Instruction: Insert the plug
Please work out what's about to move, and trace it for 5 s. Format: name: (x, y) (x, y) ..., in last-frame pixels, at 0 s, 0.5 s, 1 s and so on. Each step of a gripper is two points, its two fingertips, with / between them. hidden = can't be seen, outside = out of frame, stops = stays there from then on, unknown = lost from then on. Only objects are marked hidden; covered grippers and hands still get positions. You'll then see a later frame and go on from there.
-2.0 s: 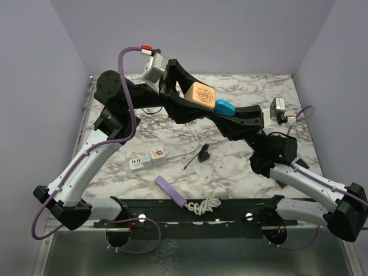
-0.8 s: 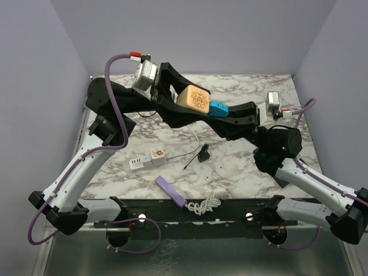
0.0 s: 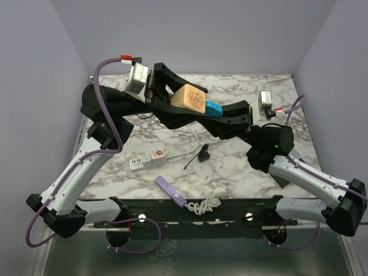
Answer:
tan cube socket adapter: (189, 99) (184, 97) (182, 97) (180, 99) (184, 108) (195, 120) (189, 119) (188, 121) (188, 124) stops
blue plug adapter: (213, 109) (211, 107) (209, 105) (208, 105) (208, 114) (208, 130) (202, 120) (201, 116) hidden hidden hidden
robot's left gripper: (209, 90)/(208, 111) (207, 87)/(206, 109) (205, 86)/(204, 110) (205, 89)/(204, 113) (207, 101)/(205, 125) (211, 113)/(209, 132) (201, 109)/(201, 127) stops
robot's right gripper: (195, 116)/(195, 112) (192, 113)/(192, 108) (190, 113)/(190, 107) (187, 112)/(187, 107) (186, 130)/(185, 108) (193, 147)/(200, 123) (206, 119)/(219, 98) (191, 120)/(206, 106) (187, 120)/(199, 110) (185, 122)/(197, 112) (186, 120)/(195, 114)

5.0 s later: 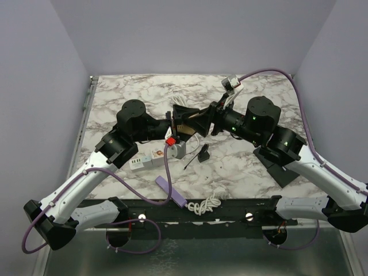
tan cube socket adapter: (187, 125) (198, 124) (213, 120) (217, 121) (218, 122) (223, 123) (228, 131) (228, 146) (225, 166) (222, 167) (217, 168)
blue plug adapter: hidden hidden hidden hidden hidden hidden hidden (243, 148) (239, 168) (235, 168) (230, 169)
purple power strip: (171, 191) (171, 191) (171, 191) (173, 191) (186, 187) (201, 179) (202, 174) stops
robot's left gripper: (200, 112)/(200, 129) (197, 112)/(197, 138) (177, 167)/(165, 179) (170, 185)/(160, 193) (181, 182)/(179, 187) (198, 176)/(199, 178) (195, 161)/(200, 170) (191, 147)/(198, 156) (179, 135)/(187, 145) (174, 134)/(183, 145) (171, 135)/(180, 146)
robot's right gripper: (186, 120)/(195, 114) (194, 121)/(204, 116) (214, 120)/(225, 117) (218, 117)/(230, 115) (220, 117)/(232, 114) (224, 120)/(236, 118) (228, 127)/(240, 124) (224, 140)/(235, 137) (221, 160)/(232, 159) (217, 160)/(229, 159) (213, 161)/(224, 160)

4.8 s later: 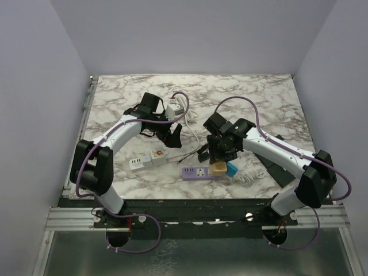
blue plug adapter: (231, 169) (229, 169) (227, 168) (229, 178) (228, 175) stops
robot's left gripper: (172, 135)/(181, 146) (171, 135)/(180, 146) (170, 135)/(179, 146) (170, 136)/(179, 147) (168, 136)/(177, 147) (167, 137)/(176, 148) (166, 137)/(175, 148) (165, 136)/(174, 147) (162, 136)/(171, 146) (159, 132)/(168, 142) (159, 132)/(168, 142)
robot's right gripper: (214, 162)/(225, 160) (212, 162)/(224, 160) (210, 160)/(222, 160) (213, 168)/(224, 168) (212, 165)/(224, 165) (211, 164)/(223, 164) (211, 165)/(222, 164) (209, 165)/(220, 165) (209, 165)/(221, 164) (209, 157)/(223, 156) (216, 169)/(216, 169)

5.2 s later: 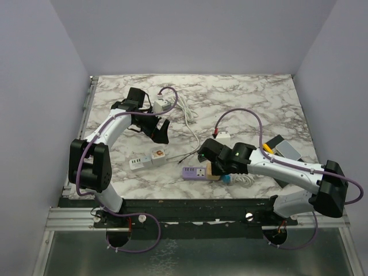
black plug with short cable: (203, 155) (203, 155) (203, 155) (203, 155) (200, 154) (193, 141) (185, 124) (180, 116) (176, 111) (174, 108) (173, 104)
robot's left gripper: (158, 132)/(168, 142) (158, 131)/(168, 141) (155, 124)/(166, 134) (153, 120)/(164, 131) (152, 119)/(163, 129) (158, 116)/(166, 128) (163, 106)/(166, 126) (172, 108)/(173, 130) (176, 109)/(176, 114) (176, 106)/(177, 110) (172, 104)/(173, 107)
robot's right gripper: (216, 170)/(216, 170) (207, 159)/(215, 159) (197, 152)/(213, 149) (196, 158)/(211, 154) (198, 158)/(208, 154) (187, 142)/(197, 138) (182, 121)/(188, 122) (173, 114)/(177, 118) (172, 111)/(175, 116) (182, 118)/(188, 123) (196, 115)/(205, 115)

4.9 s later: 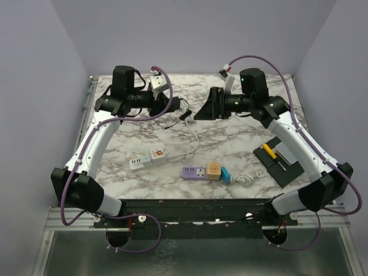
black plug with short cable: (174, 105) (172, 101) (177, 104) hidden hidden hidden (193, 151) (193, 155) (193, 161) (192, 168) (193, 169)
robot's left gripper: (173, 104)/(175, 108) (168, 104)/(170, 107) (169, 106)/(172, 110) (171, 109)/(173, 113) (169, 109)/(173, 115) (166, 101)/(178, 120) (153, 112)/(165, 124) (154, 117)/(165, 128) stops
robot's right gripper: (195, 117)/(204, 117) (179, 104)/(188, 110) (174, 97)/(183, 105) (170, 103)/(177, 109) (172, 106)/(176, 109) (185, 115)/(190, 116) (192, 139)/(195, 136) (190, 163)/(190, 158) (195, 175)/(193, 170) stops

